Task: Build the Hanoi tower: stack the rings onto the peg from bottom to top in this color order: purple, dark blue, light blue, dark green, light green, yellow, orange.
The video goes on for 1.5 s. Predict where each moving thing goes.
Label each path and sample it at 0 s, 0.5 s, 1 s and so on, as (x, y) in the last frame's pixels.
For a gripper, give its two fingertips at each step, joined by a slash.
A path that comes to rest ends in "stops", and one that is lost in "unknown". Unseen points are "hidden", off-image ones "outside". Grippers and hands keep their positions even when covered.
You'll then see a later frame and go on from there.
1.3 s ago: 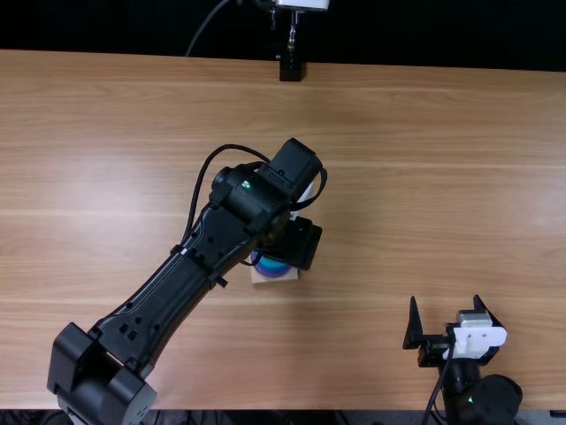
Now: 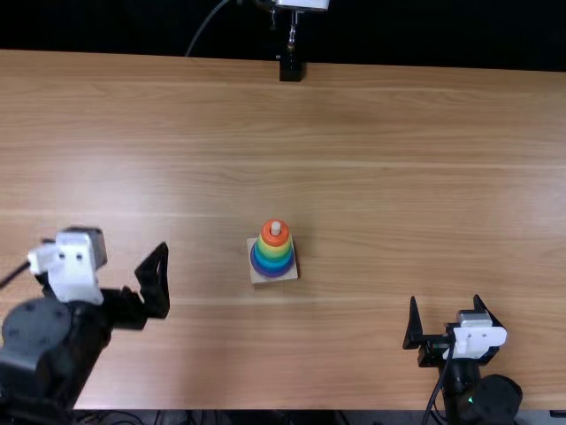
robot's left gripper: (99, 244)/(165, 248) (89, 288)/(154, 301) (89, 304)/(149, 311) (87, 306)/(146, 310)

